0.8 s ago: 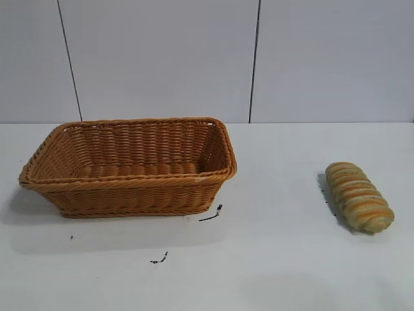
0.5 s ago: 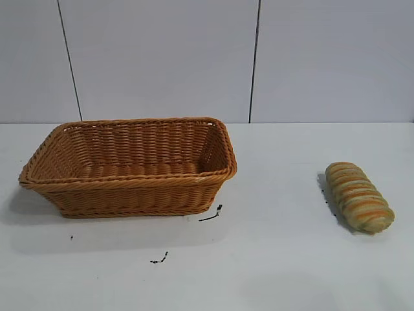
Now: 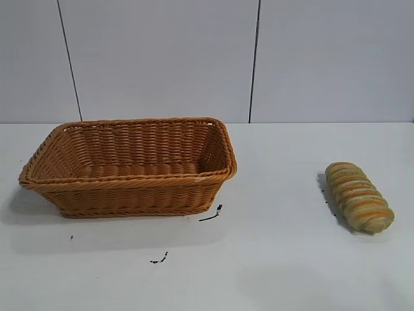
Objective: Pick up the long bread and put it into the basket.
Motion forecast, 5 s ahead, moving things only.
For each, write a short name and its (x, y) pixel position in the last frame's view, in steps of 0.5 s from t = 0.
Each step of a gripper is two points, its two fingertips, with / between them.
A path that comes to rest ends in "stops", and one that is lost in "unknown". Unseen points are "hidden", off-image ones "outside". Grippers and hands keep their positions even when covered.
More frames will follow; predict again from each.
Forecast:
long striped bread: (358, 197) (358, 197) (358, 197) (358, 197) (358, 197) (359, 198) (364, 153) (338, 76) (225, 61) (140, 95) (126, 136)
black robot gripper: outside outside (365, 138)/(413, 133) (344, 168)/(397, 162) (323, 197)/(382, 191) (333, 203)/(374, 197) (349, 158)/(371, 152) (325, 83)/(346, 76) (219, 72)/(232, 63) (145, 114)/(150, 101) (137, 158)/(139, 144)

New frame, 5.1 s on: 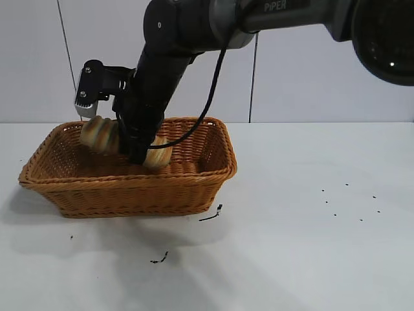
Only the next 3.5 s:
long striped bread: (126, 143) (112, 172) stops
black robot gripper: (136, 164)/(138, 150) (117, 167)/(126, 153) (106, 69)/(151, 57) (228, 69)/(273, 64) (295, 76)/(342, 73) (339, 71)/(390, 68) (358, 58)/(413, 54) outside

